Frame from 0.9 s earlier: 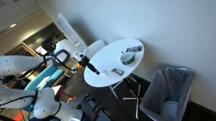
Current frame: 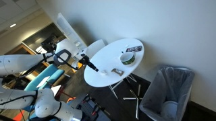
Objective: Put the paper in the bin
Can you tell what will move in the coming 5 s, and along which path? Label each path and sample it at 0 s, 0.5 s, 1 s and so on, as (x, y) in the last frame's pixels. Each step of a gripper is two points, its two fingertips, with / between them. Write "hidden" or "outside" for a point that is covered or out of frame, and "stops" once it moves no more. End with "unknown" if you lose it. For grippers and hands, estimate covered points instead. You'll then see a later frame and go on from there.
crumpled white paper: (104, 73) (104, 73) (104, 73) (104, 73) (104, 74) (103, 65) (109, 61) (123, 61) (137, 72) (150, 88) (163, 104)
gripper: (98, 71)/(94, 68) (101, 69)/(96, 68) (105, 70)/(102, 69) (106, 71)/(104, 71) (105, 71)/(105, 71) (103, 60)/(102, 60) (104, 51)/(104, 51) (121, 50)/(121, 50) (143, 60)/(143, 60) (151, 63)/(151, 62) (155, 65)/(153, 61)

